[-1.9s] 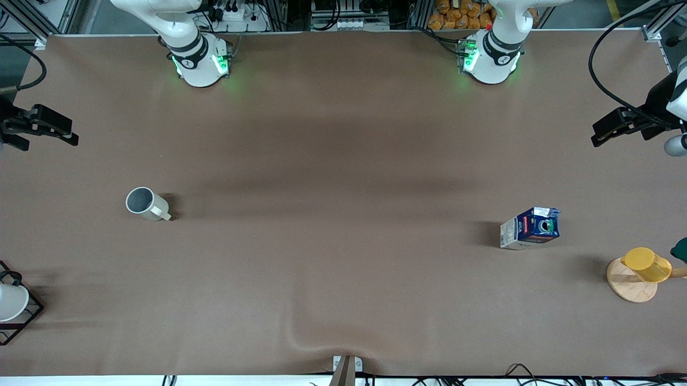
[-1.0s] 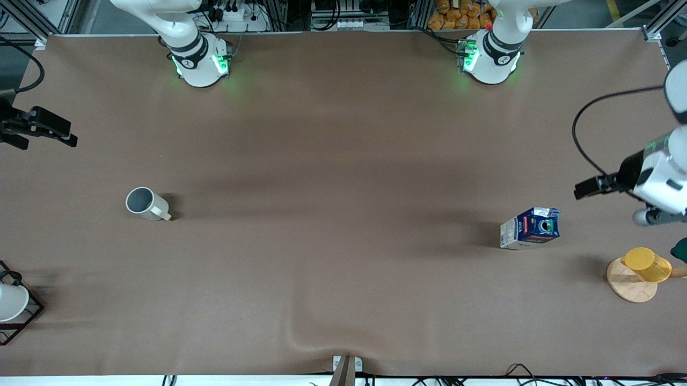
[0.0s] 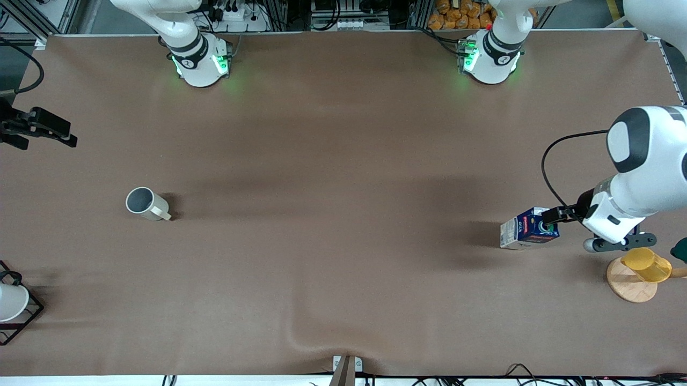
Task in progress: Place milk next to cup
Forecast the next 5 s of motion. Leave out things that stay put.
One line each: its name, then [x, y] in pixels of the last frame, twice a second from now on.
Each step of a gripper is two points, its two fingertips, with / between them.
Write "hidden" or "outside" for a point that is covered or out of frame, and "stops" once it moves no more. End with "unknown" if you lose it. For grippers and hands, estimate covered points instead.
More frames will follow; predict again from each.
blue and white milk carton: [530, 228] [530, 228] [530, 228] [530, 228] [507, 222] [468, 210] [430, 199] [383, 178] [350, 162] [343, 164] [355, 175]
robot's left gripper: [546, 222]/[580, 218] [535, 227]/[568, 223] [531, 227]/[564, 223] [528, 225]/[561, 222] [533, 225]/[552, 223] [519, 222]/[536, 222] [443, 198]/[462, 197] [369, 162]/[387, 159] [338, 150]/[356, 147] [334, 151]/[352, 148] [338, 157]/[357, 154]
robot's right gripper: [29, 145]/[74, 143] [30, 146]/[75, 143] [31, 145]/[76, 142] [32, 145]/[77, 142] [32, 145]/[77, 142] [32, 145]/[77, 143] [32, 147]/[76, 145] [36, 149]/[80, 147] [94, 172]/[131, 169] [128, 187]/[160, 184] [143, 199]/[172, 192]

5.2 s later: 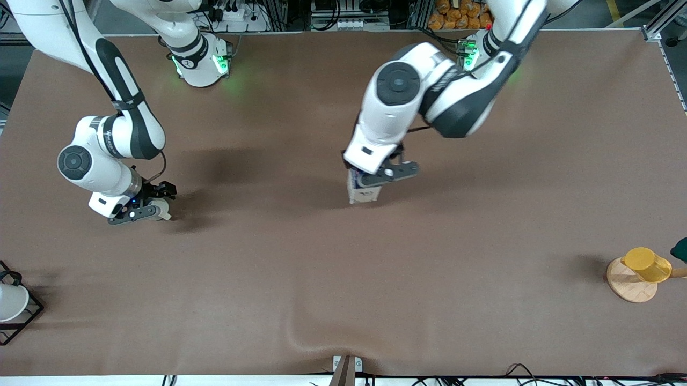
blue and white milk carton: [364, 182] [416, 207] [438, 212] [460, 217] [473, 219] [485, 221] [474, 212] [415, 180] [372, 159] [345, 153] [338, 161]
light grey cup: [147, 204] [147, 204] [201, 194] [257, 184] [306, 184] [318, 196] stops
robot's left gripper: [356, 167]/[375, 163] [410, 193]/[430, 185] [465, 214]/[485, 206] [461, 209]/[481, 201] [473, 212]/[494, 206] [488, 216]/[510, 210] [478, 208]/[501, 203] [411, 165]/[434, 165] [362, 136]/[383, 140] [334, 133]/[355, 139] [329, 142]/[349, 149]
robot's right gripper: [143, 204]/[171, 197] [153, 204]/[160, 202] [160, 200]/[162, 199] [259, 186]/[260, 185] [318, 182]/[320, 182] [325, 195]/[326, 195] [313, 196]/[333, 193] [206, 198]/[245, 200] [63, 163]/[106, 162] [30, 150]/[74, 150] [19, 149]/[64, 151]

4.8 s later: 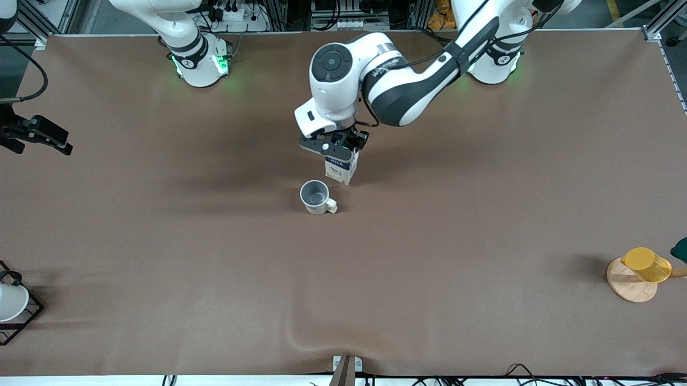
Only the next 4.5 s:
blue and white milk carton: [340, 160] [334, 163] [329, 166] stops
robot's left gripper: [331, 141]/[351, 147] [326, 147]/[345, 155] [320, 151]/[342, 161] [317, 157]/[348, 169] [410, 194]/[452, 193] [512, 221]/[553, 210] [567, 198]/[612, 184] [565, 192]/[611, 179] [585, 180]/[630, 167] [582, 169]/[626, 158]

